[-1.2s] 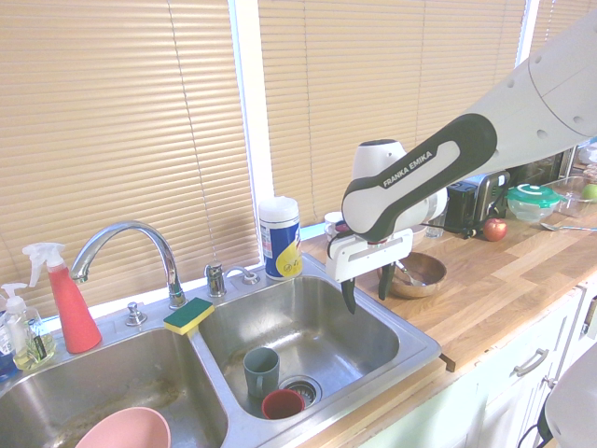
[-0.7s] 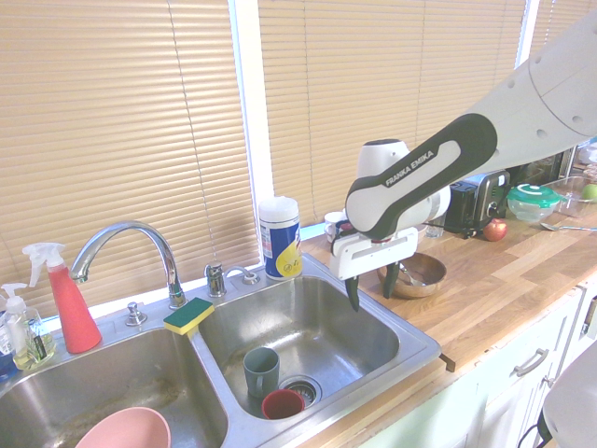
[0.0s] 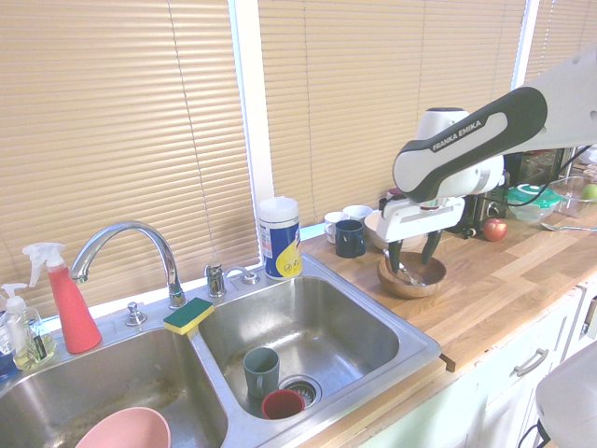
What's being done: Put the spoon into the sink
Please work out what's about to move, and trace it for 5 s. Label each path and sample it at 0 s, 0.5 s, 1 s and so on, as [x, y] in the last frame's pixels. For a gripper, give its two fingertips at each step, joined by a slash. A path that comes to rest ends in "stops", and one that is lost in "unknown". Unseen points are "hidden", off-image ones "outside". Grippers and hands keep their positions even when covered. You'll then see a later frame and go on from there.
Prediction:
metal spoon: [405, 271] [405, 271] [405, 271] [405, 271] [405, 271] [408, 271] [410, 272] [397, 264] [382, 255] [349, 291] [332, 335]
robot gripper: [395, 274]/[424, 263] [397, 270]/[422, 261] [395, 270]/[417, 262] [393, 271]/[411, 263] [392, 271]/[407, 264] [395, 270]/[406, 265] [398, 269]/[404, 265] [384, 260]/[389, 256] [367, 249]/[372, 245] [332, 286]/[338, 282] [317, 334]/[323, 329]

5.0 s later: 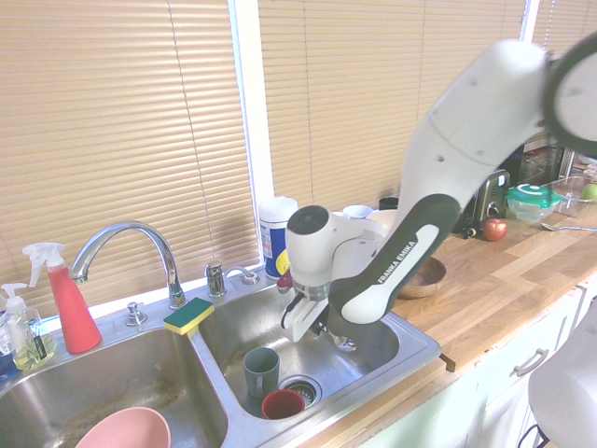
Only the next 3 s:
metal spoon: [332, 335] [319, 351] [309, 357] [311, 361] [313, 365] [312, 365] [317, 371]
robot gripper: [317, 334]/[323, 329] [307, 351]/[312, 347] [298, 357]/[303, 353] [303, 364]/[308, 359] [308, 371]/[313, 365] stops

